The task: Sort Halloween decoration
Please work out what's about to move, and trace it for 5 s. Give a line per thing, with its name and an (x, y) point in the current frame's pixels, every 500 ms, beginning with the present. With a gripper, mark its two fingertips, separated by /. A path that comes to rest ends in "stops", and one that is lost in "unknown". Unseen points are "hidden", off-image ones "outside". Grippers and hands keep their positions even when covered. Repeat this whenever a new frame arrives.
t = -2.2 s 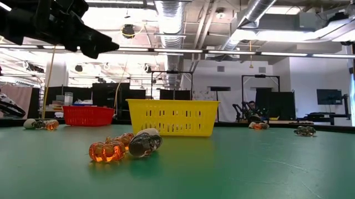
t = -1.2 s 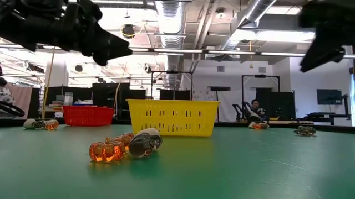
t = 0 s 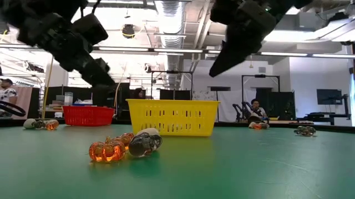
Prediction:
orange translucent pumpkin: (52, 125) (52, 125) (52, 125) (52, 125) (52, 125) (52, 125) (53, 125) (58, 120) (87, 90) (94, 85) hidden
robot's left gripper: (113, 84)/(106, 76) (67, 107)/(64, 107) (66, 118)/(63, 120) (63, 120)/(58, 119) (59, 122)/(54, 122) (53, 129)/(47, 131) (54, 129)/(49, 130) (53, 128)/(50, 129) (85, 95)/(85, 95) (88, 96)/(91, 96) (90, 96)/(97, 96)
robot's right gripper: (211, 72)/(210, 75) (196, 75)/(196, 75) (198, 78)/(197, 77) (198, 78)/(197, 77) (198, 78)/(198, 77) (198, 78)/(198, 77) (198, 78)/(198, 77) (202, 81)/(201, 80) (199, 79)/(198, 78) (196, 76)/(195, 75) (196, 76)/(196, 76)

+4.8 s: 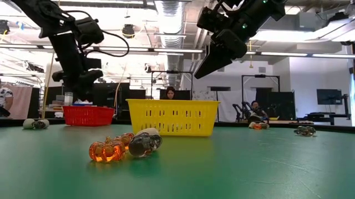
smoky translucent skull: (302, 131) (302, 131) (302, 131) (302, 131) (302, 131) (302, 131) (303, 131) (302, 131) (280, 120) (225, 61) hidden
smoky translucent skull: (308, 132) (308, 132) (308, 132) (308, 132) (308, 132) (312, 132) (317, 132) stops
robot's left gripper: (85, 100)/(91, 101) (122, 74)/(124, 65) (129, 57)/(124, 49) (129, 56)/(125, 48) (129, 57)/(124, 48) (127, 59)/(123, 51) (127, 60)/(122, 52) (127, 60)/(122, 52) (120, 56)/(115, 46) (110, 65)/(104, 56) (116, 51)/(108, 42)
robot's right gripper: (196, 76)/(195, 75) (221, 93)/(224, 93) (301, 114)/(305, 113) (289, 120)/(294, 119) (293, 134)/(297, 131) (297, 131)/(301, 129) (298, 131)/(301, 129) (303, 139)/(307, 137) (278, 124)/(280, 124) (224, 58)/(224, 65) outside

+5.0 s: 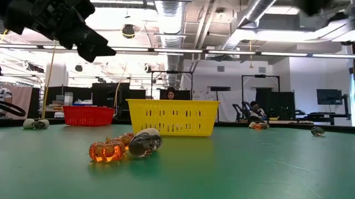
orange translucent pumpkin: (124, 142) (124, 142) (124, 142) (124, 142) (124, 142) (124, 142) (120, 142) (116, 143) stops
smoky translucent skull: (145, 145) (145, 145) (145, 145) (145, 145) (145, 145) (145, 145) (148, 146) (153, 148) stops
robot's left gripper: (116, 51)/(108, 42) (121, 36)/(113, 26) (113, 10)/outside outside (123, 85)/(63, 84) (130, 115)/(75, 115) (127, 144)/(75, 150) (125, 146)/(74, 151) (127, 145)/(77, 150) (128, 157)/(79, 164) (114, 174)/(88, 179)
robot's right gripper: outside outside outside (292, 20)/(286, 28) (301, 14)/(290, 26) (287, 21)/(280, 31) stops

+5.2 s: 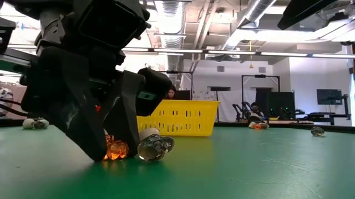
orange translucent pumpkin: (111, 150) (104, 66) (118, 65) hidden hidden hidden hidden hidden hidden hidden hidden
white skull: hidden hidden hidden hidden hidden hidden hidden hidden hidden (178, 89) (175, 74)
robot's left gripper: (111, 171)/(89, 174) (127, 29)/(113, 22) (103, 80)/(105, 80) (89, 105)/(94, 105) (113, 88)/(118, 82) (132, 54)/(130, 47) (131, 63)/(129, 59) (130, 64)/(129, 60) (130, 64)/(129, 60) (128, 66)/(127, 62) (123, 69)/(121, 63)
robot's right gripper: (287, 19)/(280, 30) (286, 17)/(279, 29) (276, 20)/(271, 31) (263, 29)/(262, 37) (254, 31)/(256, 37) (188, 69)/(200, 73) (174, 108)/(186, 111) (174, 125)/(185, 124) (177, 124)/(182, 124) (175, 88)/(180, 89) (170, 75)/(177, 78)

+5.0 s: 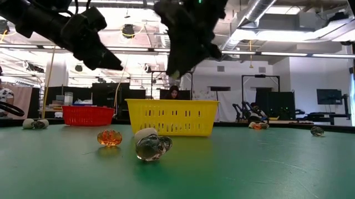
robot's left gripper: (123, 69)/(121, 63) (117, 76)/(115, 72) (118, 76)/(115, 72) (117, 77)/(114, 72) (115, 79)/(113, 75) stops
robot's right gripper: (170, 75)/(177, 78) (176, 84)/(185, 87) (210, 86)/(219, 85) (244, 111)/(253, 107) (248, 120)/(258, 118) (251, 127)/(261, 124) (254, 127)/(260, 125) (231, 126)/(235, 127) (182, 92)/(185, 94) (192, 103)/(198, 104) (193, 116)/(201, 117)

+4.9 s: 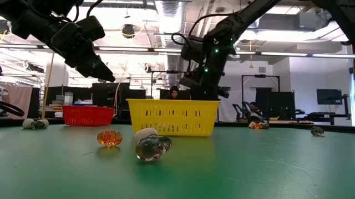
robot's left gripper: (115, 80)/(112, 75) (115, 79)/(112, 75) (115, 79)/(112, 75) (115, 79)/(112, 75) (117, 60)/(115, 54) (108, 36)/(106, 30) (108, 35)/(105, 29) (112, 46)/(109, 39) (103, 72)/(92, 61) outside outside
robot's right gripper: (193, 114)/(201, 115) (192, 128)/(200, 128) (193, 126)/(198, 126) (174, 104)/(178, 105) (127, 80)/(131, 82) (99, 89)/(104, 92) (101, 92)/(109, 97) (174, 42)/(177, 49) (246, 19)/(246, 25) (259, 1)/(252, 12) (249, 11)/(245, 18)

